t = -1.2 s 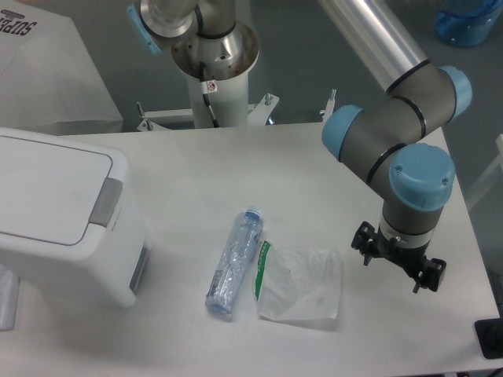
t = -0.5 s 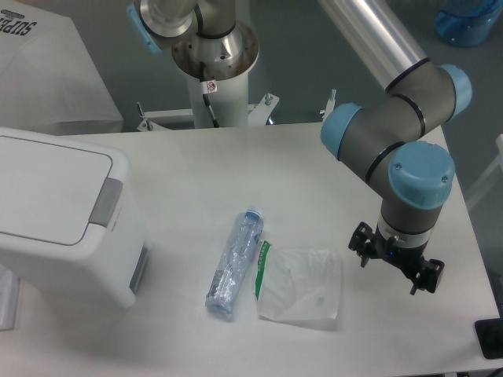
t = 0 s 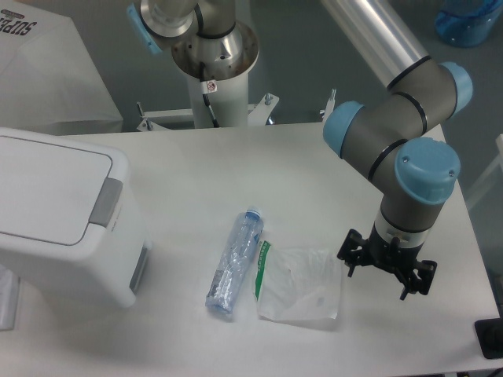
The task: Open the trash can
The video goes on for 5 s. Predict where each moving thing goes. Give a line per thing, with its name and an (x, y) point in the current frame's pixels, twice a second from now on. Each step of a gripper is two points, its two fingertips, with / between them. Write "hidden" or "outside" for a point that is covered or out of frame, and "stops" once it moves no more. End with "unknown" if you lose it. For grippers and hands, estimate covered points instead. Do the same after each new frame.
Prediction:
gripper: (396, 305)/(348, 284) (357, 315)/(308, 300) (275, 298)/(226, 277) (196, 279)/(141, 248) (146, 255)/(94, 221) (147, 255)/(96, 221) (148, 256)/(97, 223) (148, 257)/(98, 224) (149, 258)/(99, 225) (148, 257)/(95, 223) (250, 288)/(193, 266)

